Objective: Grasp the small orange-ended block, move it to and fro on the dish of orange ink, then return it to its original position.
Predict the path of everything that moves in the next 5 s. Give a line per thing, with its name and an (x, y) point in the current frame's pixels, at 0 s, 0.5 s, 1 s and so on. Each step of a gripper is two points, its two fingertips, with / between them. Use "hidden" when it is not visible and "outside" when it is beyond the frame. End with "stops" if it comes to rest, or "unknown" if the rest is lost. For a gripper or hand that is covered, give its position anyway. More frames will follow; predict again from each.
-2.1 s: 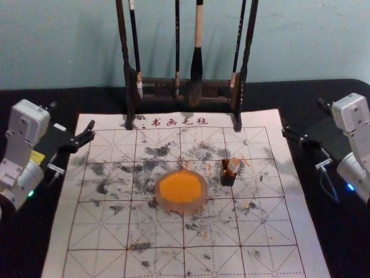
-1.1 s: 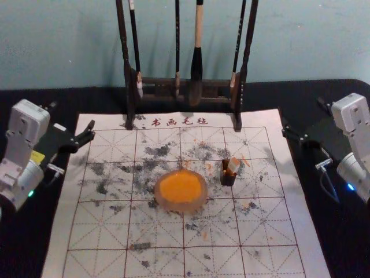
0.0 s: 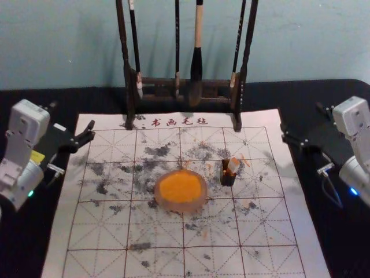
small orange-ended block: (232, 169) (232, 169) (232, 169) (232, 169) (232, 169) (232, 169) (232, 169) (233, 168) (235, 160) (217, 154) (197, 153)
robot's right gripper: (283, 125)/(316, 105) (266, 170)/(294, 146) (233, 183)/(260, 160) (217, 168)/(244, 148) (214, 167)/(242, 149) (214, 166)/(240, 149) (220, 162)/(234, 153) (227, 159)/(230, 157) (228, 151)/(232, 149) (218, 132)/(221, 128) (185, 146)/(187, 142)

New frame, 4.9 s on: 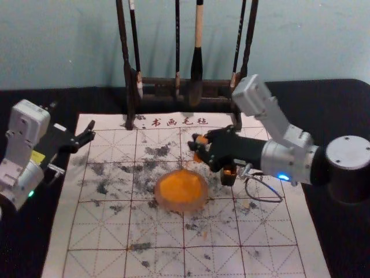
small orange-ended block: (199, 149) (185, 166) (183, 166) (187, 166) (190, 172) (185, 178) (174, 178) (180, 172) (192, 171) (182, 176) (175, 178)
robot's right gripper: (190, 141)/(193, 137) (176, 160)/(178, 157) (174, 159)/(176, 156) (176, 157)/(178, 154) (183, 165)/(186, 162) (175, 176)/(178, 172) (164, 172)/(166, 168) (170, 161)/(173, 157) (184, 166)/(186, 162) (174, 176)/(176, 172) (164, 172)/(166, 169)

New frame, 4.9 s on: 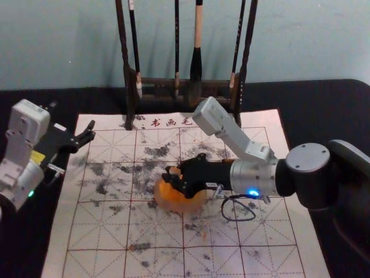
small orange-ended block: (175, 180) (178, 170) (190, 170) (188, 180) (176, 182) (173, 174) (178, 170) (183, 166) (190, 158) (216, 149) (237, 156)
robot's right gripper: (164, 174)/(167, 170) (169, 163)/(172, 160) (182, 163)/(185, 160) (178, 174)/(181, 170) (166, 176)/(168, 172) (163, 167)/(165, 163) (172, 160)/(174, 157) (173, 159)/(176, 155) (179, 149)/(181, 146) (212, 136)/(215, 134) (229, 145)/(232, 143)

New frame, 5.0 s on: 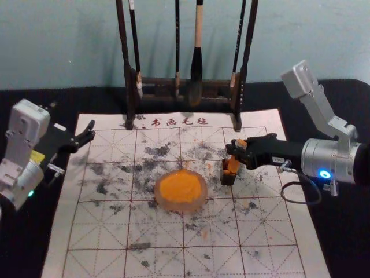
small orange-ended block: (237, 156) (234, 155) (232, 156) (229, 161) (228, 165) (227, 165) (228, 166) (231, 169) stops
robot's right gripper: (229, 145)/(232, 143) (226, 144)/(229, 141) (225, 144)/(228, 141) (221, 152)/(224, 149) (219, 157)/(222, 154) (220, 156)/(222, 153) (215, 159)/(224, 150) (210, 165)/(230, 144) (209, 147)/(234, 124) (252, 119)/(286, 103) (257, 136)/(291, 122)

